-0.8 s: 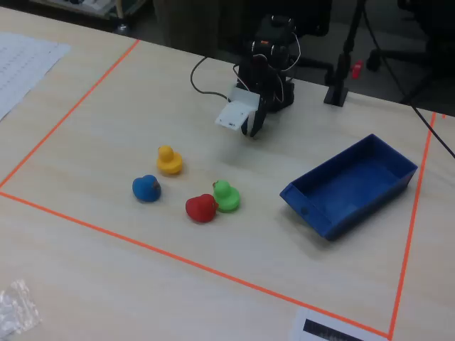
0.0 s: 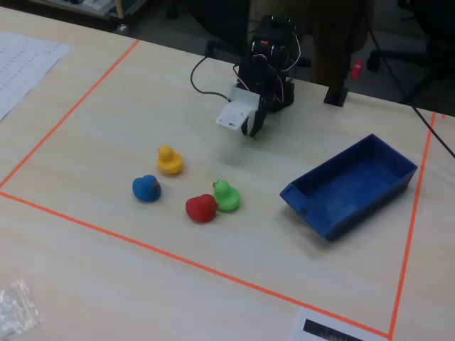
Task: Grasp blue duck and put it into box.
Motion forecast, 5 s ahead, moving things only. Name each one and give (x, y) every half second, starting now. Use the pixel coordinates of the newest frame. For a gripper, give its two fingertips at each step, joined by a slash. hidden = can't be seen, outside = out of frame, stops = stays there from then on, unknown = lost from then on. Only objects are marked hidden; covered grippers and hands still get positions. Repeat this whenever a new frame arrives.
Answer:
blue duck: (146, 188) (146, 188) (146, 188) (146, 188) (146, 188) (146, 188) (146, 188) (146, 188) (173, 173) (207, 154) (332, 177)
gripper: (247, 135)/(249, 136) (247, 135)/(249, 136) (247, 135)/(249, 136) (247, 135)/(247, 135) (220, 128)/(226, 131) (154, 142)/(170, 154) (141, 176)/(154, 189) (140, 180)/(152, 193) (143, 184)/(146, 187) (206, 151)/(208, 152) (336, 173)/(340, 174)

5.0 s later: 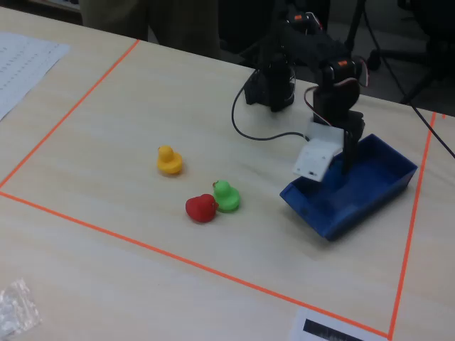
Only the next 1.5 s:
blue duck: (332, 177) (348, 177) (355, 178) (355, 178)
gripper: (336, 173)/(340, 174) (329, 170)/(355, 177) (241, 133)/(241, 133) (240, 140)/(240, 140)

